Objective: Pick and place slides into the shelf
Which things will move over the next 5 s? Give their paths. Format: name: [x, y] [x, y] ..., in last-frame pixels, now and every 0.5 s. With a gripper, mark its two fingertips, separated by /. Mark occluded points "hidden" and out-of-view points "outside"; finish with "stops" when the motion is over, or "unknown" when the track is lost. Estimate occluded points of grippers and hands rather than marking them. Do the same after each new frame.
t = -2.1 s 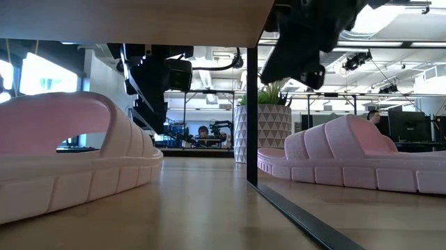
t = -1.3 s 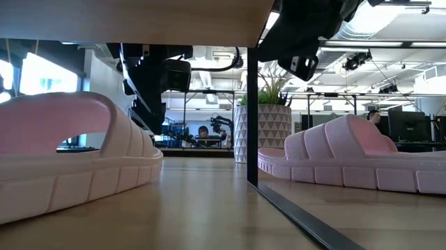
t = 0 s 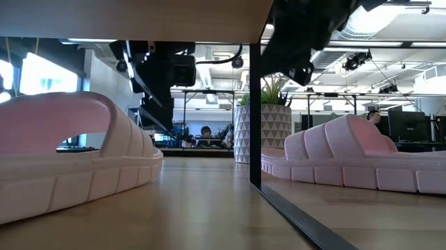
pink slide sandal: [362, 158] [362, 158] [362, 158] [362, 158] [350, 158] [348, 131] [324, 83] [306, 54] [296, 53] [290, 53] [291, 51]
left gripper: [171, 131]/[167, 134] [190, 89]/[191, 113] [174, 81]/[179, 115] [183, 91]/[183, 120] [181, 98]/[180, 126] [188, 82]/[192, 112] [214, 68]/[213, 94] [229, 59]/[224, 82] [225, 58]/[220, 82] [215, 61]/[217, 92] [213, 65]/[216, 83]
right gripper: [254, 73]/[259, 77] [306, 114]/[311, 116] [385, 84]/[392, 87] [352, 107]/[385, 115] [326, 120]/[344, 138] [318, 111]/[316, 122] [298, 67]/[296, 77] [283, 40]/[281, 49] [274, 38]/[271, 47] [268, 35]/[265, 44] [268, 34]/[265, 43]

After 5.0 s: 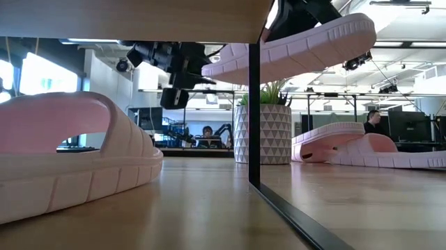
pink slide sandal: [291, 51] [291, 55] [283, 55] [266, 62] [214, 101] [187, 129] [194, 137] [200, 135] [196, 103] [198, 100] [203, 140]
left gripper: [213, 65]/[216, 83] [211, 65]/[216, 81] [207, 60]/[211, 79] [198, 59]/[201, 78] [168, 72]/[169, 87] [154, 83]/[155, 94] [163, 85]/[166, 95] [171, 78]/[174, 88] [174, 60]/[176, 70] [176, 52]/[179, 62] [180, 75]/[182, 86]
right gripper: [268, 34]/[265, 43] [266, 45]/[296, 43] [301, 36]/[324, 37] [329, 30]/[345, 33] [330, 34]/[343, 36] [332, 37]/[342, 38] [333, 37]/[343, 39] [332, 37]/[342, 38] [331, 36]/[340, 37] stops

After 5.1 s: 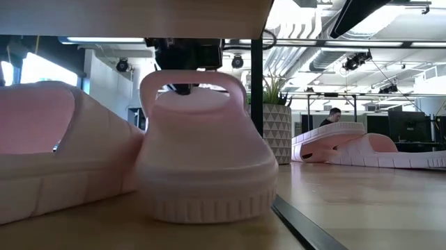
pink slide sandal: [204, 150] [207, 135] [211, 120] [211, 115] [203, 144] [203, 144] [203, 144] [202, 145] [204, 145] [191, 152] [179, 156]
pink slide sandal: [62, 151] [58, 150] [54, 149] [50, 149] stops
left gripper: [181, 81]/[183, 92] [181, 88]/[183, 100] [180, 95]/[183, 108] [177, 101]/[181, 116] [165, 104]/[174, 124] [171, 106]/[172, 132] [173, 108]/[171, 135] [176, 105]/[174, 134] [179, 108]/[175, 135] [185, 105]/[181, 133] [190, 105]/[186, 129]

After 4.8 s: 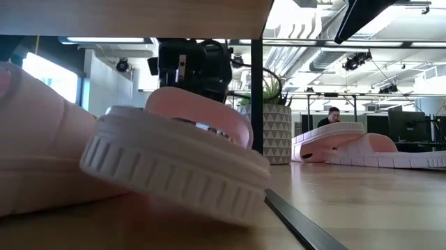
pink slide sandal: [180, 158] [176, 153] [175, 149] [167, 159] [160, 164] [140, 161] [136, 162] [136, 165] [156, 163] [165, 166] [156, 172]
pink slide sandal: [46, 144] [52, 149] [56, 153] [49, 149] [44, 147] [39, 152] [38, 153] [38, 153] [41, 151] stops
left gripper: [190, 103]/[185, 131] [190, 108]/[187, 126] [189, 108]/[186, 124] [194, 99]/[194, 115] [193, 96]/[194, 111] [187, 81]/[188, 97] [186, 84]/[187, 100] [187, 91]/[188, 107] [192, 103]/[194, 119] [193, 109]/[197, 128] [185, 109]/[197, 132]
right gripper: [334, 41]/[340, 44] [333, 41]/[339, 44] [332, 40]/[338, 43] [332, 40]/[337, 43] [335, 67]/[340, 70] [331, 68]/[336, 72] [329, 66]/[334, 69] stops

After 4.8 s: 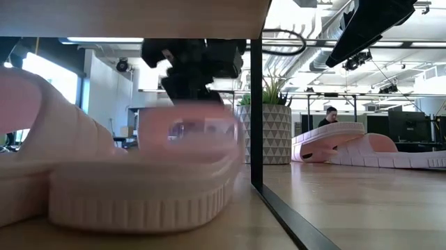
pink slide sandal: [156, 174] [156, 169] [157, 165] [146, 169] [132, 175] [125, 181] stops
left gripper: [191, 106]/[197, 129] [176, 114]/[198, 136] [161, 122]/[199, 143] [157, 123]/[198, 144] [155, 123]/[198, 144] [157, 122]/[202, 142] [158, 122]/[203, 142] [160, 111]/[198, 126] [186, 86]/[200, 91] outside outside

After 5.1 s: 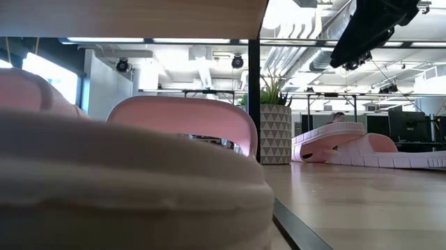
left gripper: outside outside outside outside [86, 81]/[91, 81] [76, 111]/[85, 111] [75, 121]/[86, 121] [77, 125]/[88, 125] [77, 130]/[89, 130] [77, 132]/[91, 132] [78, 133]/[92, 133]
right gripper: [330, 64]/[334, 68] [329, 67]/[334, 72] [329, 70]/[334, 74] [330, 71]/[335, 75] [331, 73]/[336, 77] [325, 70]/[331, 74] [322, 72]/[328, 76] [320, 75]/[325, 80] stops

